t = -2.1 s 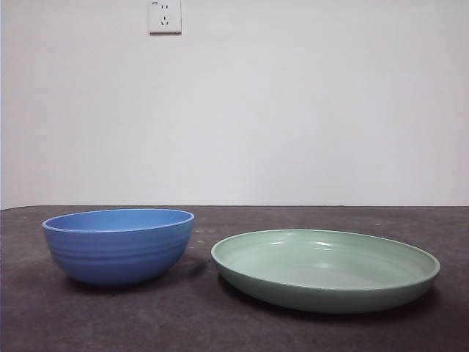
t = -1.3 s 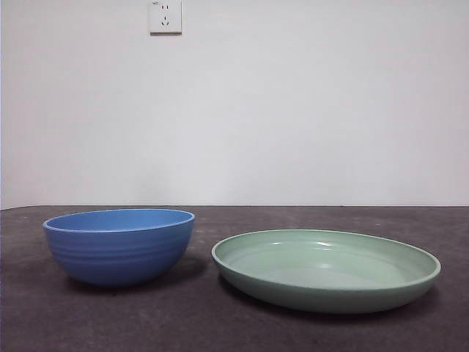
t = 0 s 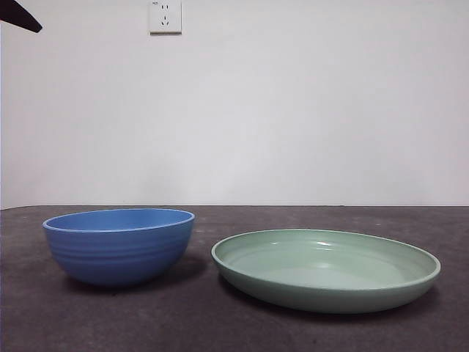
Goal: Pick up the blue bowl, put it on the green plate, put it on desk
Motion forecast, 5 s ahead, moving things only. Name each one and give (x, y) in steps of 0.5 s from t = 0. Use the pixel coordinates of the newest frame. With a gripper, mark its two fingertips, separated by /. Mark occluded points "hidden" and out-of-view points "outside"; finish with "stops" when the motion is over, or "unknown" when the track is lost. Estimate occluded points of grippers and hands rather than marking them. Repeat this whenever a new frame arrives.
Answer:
blue bowl: (119, 247) (119, 247) (119, 247) (119, 247) (165, 231) (246, 203) (319, 235) (314, 242) stops
left gripper: (40, 30)/(97, 0) (27, 76)/(89, 23) (22, 178)/(94, 138) (42, 237)/(86, 219) (105, 231)/(120, 227) (190, 197)/(196, 196) (255, 219)/(261, 217) (242, 205)/(285, 200) (200, 115)/(263, 98) outside outside

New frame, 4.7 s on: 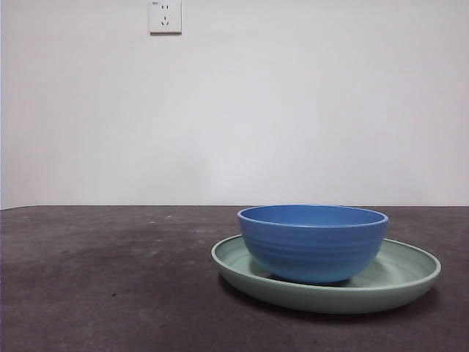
blue bowl: (313, 243) (313, 243) (313, 243) (313, 243) (313, 244) (290, 228) (225, 207) (196, 220) (197, 242) stops
green plate: (326, 271) (326, 271) (326, 271) (326, 271) (326, 272) (305, 255) (238, 233) (205, 246) (204, 268) stops
right gripper: outside outside outside (396, 222)/(455, 236) (389, 263)/(418, 270) (373, 243)/(381, 242) (314, 219)/(322, 221) (281, 231)/(303, 240) (273, 227)/(319, 247) (372, 43)/(453, 76) outside

